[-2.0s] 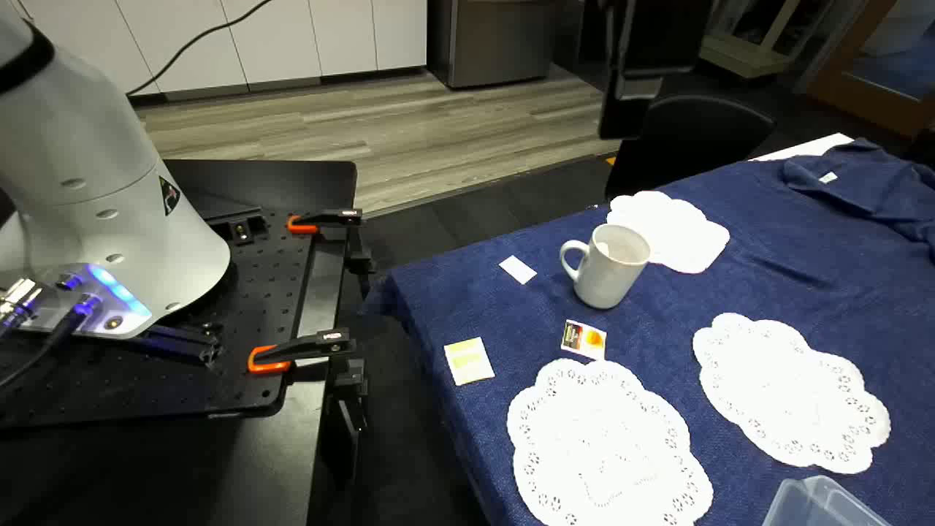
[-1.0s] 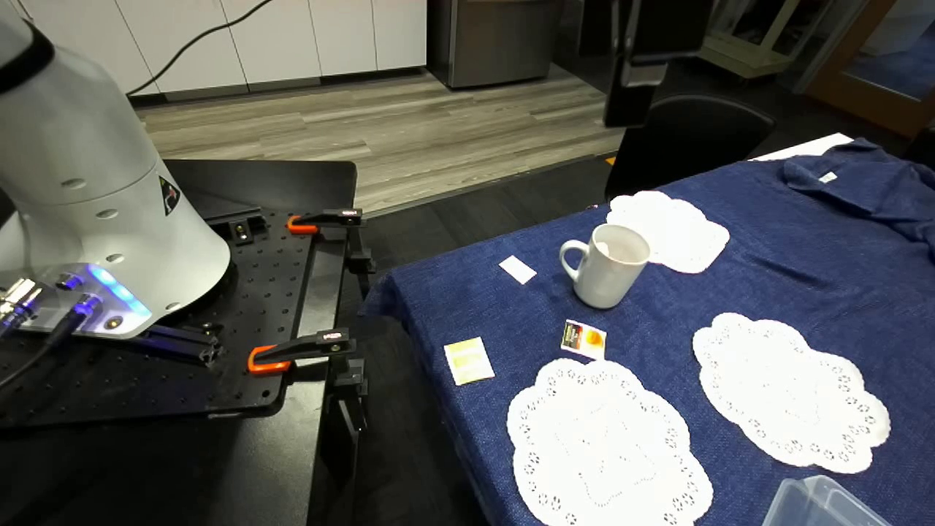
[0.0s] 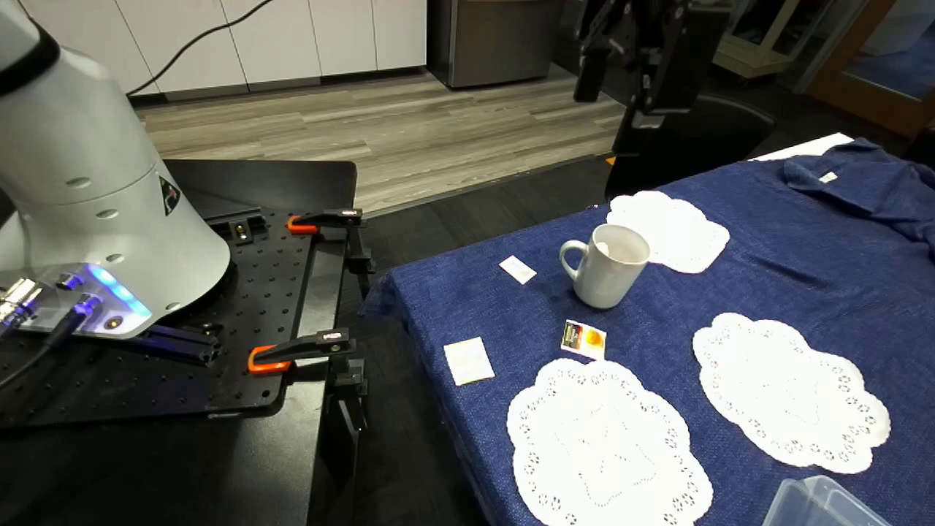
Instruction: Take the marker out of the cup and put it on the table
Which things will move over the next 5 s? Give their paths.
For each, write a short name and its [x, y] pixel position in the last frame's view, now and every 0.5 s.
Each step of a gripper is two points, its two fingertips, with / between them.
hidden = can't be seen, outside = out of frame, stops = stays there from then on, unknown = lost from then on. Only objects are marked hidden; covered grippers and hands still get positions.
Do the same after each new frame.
gripper: [631, 150]/[590, 102] [611, 190]/[576, 146] [615, 200]/[581, 159] [626, 209]/[592, 165] [634, 226]/[609, 194] [642, 229]/[624, 207] [634, 228]/[618, 209] [622, 241]/[607, 221] [619, 250]/[604, 230] [617, 259]/[603, 239] [611, 263]/[600, 247]

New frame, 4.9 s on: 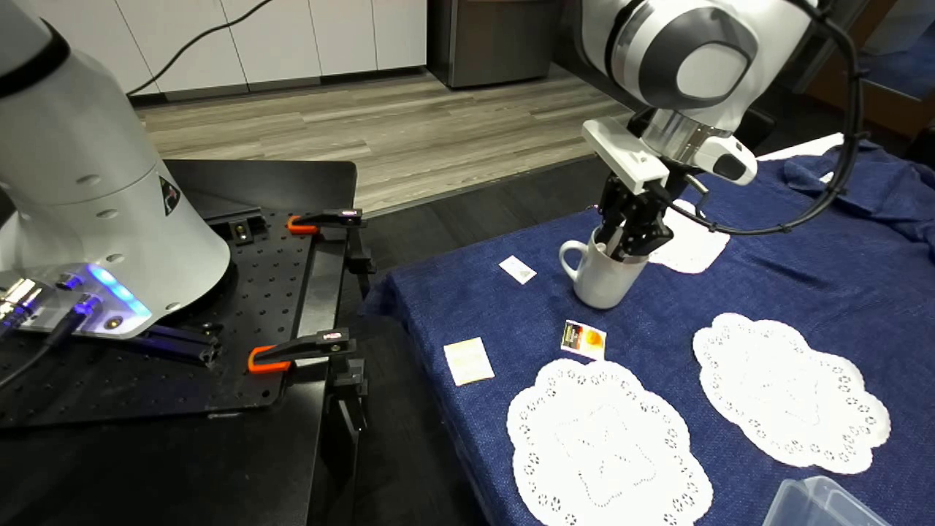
red and white marker: [608, 266] [609, 266] [621, 243] [649, 204] [694, 167] [751, 185] [740, 210] [765, 232] [791, 254] [799, 290] [769, 337]
gripper: [613, 263]/[600, 245] [608, 260]/[602, 251] [621, 240]/[615, 232] [645, 188]/[637, 181] [688, 146]/[677, 140] [756, 172]/[740, 164] [740, 202]/[723, 192] [749, 199]/[734, 188] [798, 240]/[782, 228] [805, 294]/[789, 283] [774, 336]/[760, 324]

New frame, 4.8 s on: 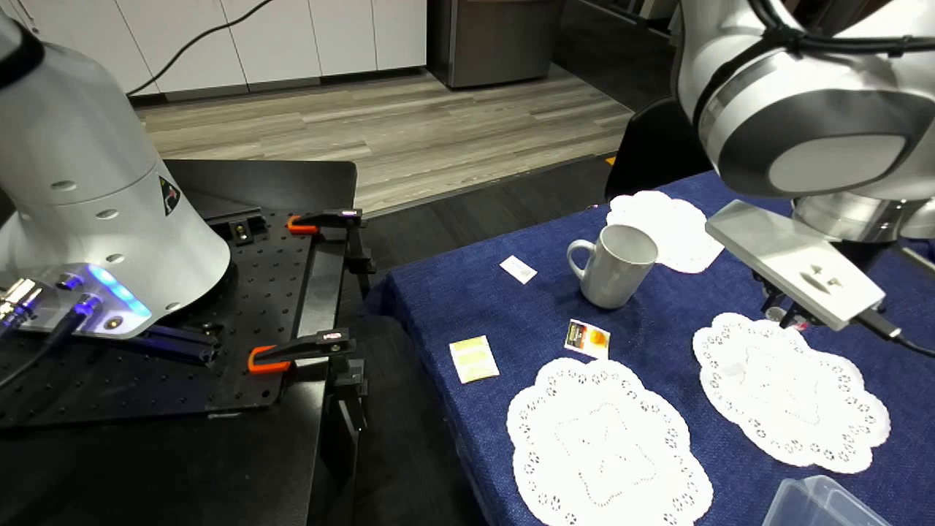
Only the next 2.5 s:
red and white marker: [787, 320] [741, 362] [728, 367] [717, 370] stops
gripper: [786, 323]/[772, 311] [767, 351]/[748, 334] [804, 357]/[750, 310] [861, 297]/[787, 246] [880, 221]/[792, 169] [872, 188]/[777, 137]

